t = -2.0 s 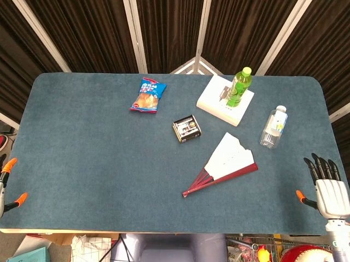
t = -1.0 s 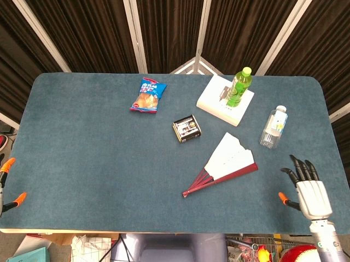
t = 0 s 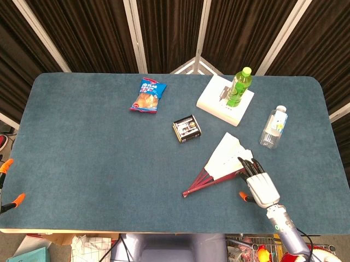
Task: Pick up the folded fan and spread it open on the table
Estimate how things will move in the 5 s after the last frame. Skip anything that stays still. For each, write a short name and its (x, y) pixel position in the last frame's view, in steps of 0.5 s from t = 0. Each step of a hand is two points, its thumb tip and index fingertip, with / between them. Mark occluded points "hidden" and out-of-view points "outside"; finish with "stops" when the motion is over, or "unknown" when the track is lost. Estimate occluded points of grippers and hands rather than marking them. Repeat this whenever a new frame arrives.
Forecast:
white folding fan with red ribs: (225, 163) (225, 163) (225, 163) (225, 163) (225, 162) (226, 160) (231, 156) (225, 145) (196, 135) (161, 139) (151, 143)
left robot hand: (24, 194)/(13, 159) (25, 194)/(13, 159) (24, 193)/(13, 159) (25, 193)/(14, 159) (26, 194)/(15, 159) (27, 194)/(16, 160) (26, 194)/(15, 159) (31, 192)/(23, 158) (48, 188)/(44, 155) (74, 180)/(72, 150) (106, 170)/(104, 146)
right robot hand: (240, 193)/(236, 174) (234, 189)/(229, 172) (228, 185)/(225, 171) (225, 182)/(224, 173) (224, 179)/(224, 171) (226, 176)/(225, 169) (227, 169)/(226, 163) (223, 150)/(223, 145) (193, 139)/(193, 133) (158, 143)/(158, 137) (150, 142)/(150, 136)

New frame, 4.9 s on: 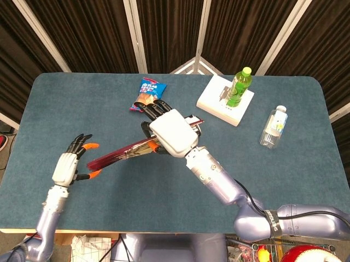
white folding fan with red ribs: (151, 143) (153, 144) (153, 142) (162, 138) (172, 135) (177, 134) (174, 137) (168, 142) (172, 138) (169, 133) (168, 131)
left robot hand: (101, 170)/(98, 146) (127, 166)/(125, 145) (133, 160)/(131, 143) (128, 157)/(125, 145) (121, 150)/(115, 148) (126, 153)/(119, 138) (141, 159)/(133, 125) (154, 160)/(153, 139) (156, 155)/(151, 146) (134, 154)/(129, 146) (117, 154)/(113, 146)
right robot hand: (149, 142)/(149, 136) (154, 141)/(154, 135) (156, 141)/(156, 135) (163, 140)/(163, 134) (175, 132)/(175, 126) (181, 128)/(182, 123) (179, 132)/(179, 127) (172, 138)/(173, 133) (177, 137)/(177, 131) (192, 131)/(192, 125) (205, 129)/(205, 123)

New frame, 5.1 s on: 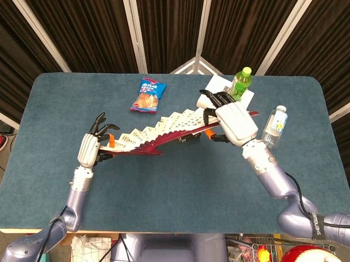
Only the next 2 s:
white folding fan with red ribs: (168, 132) (178, 130) (186, 133) (189, 142) (185, 147)
left robot hand: (116, 154)/(112, 147) (120, 152)/(115, 145) (133, 156)/(130, 150) (139, 157)/(138, 152) (135, 154)/(139, 139)
right robot hand: (206, 130)/(206, 124) (221, 127)/(222, 122) (232, 128)/(233, 122) (258, 128)/(255, 104) (271, 130)/(268, 101)

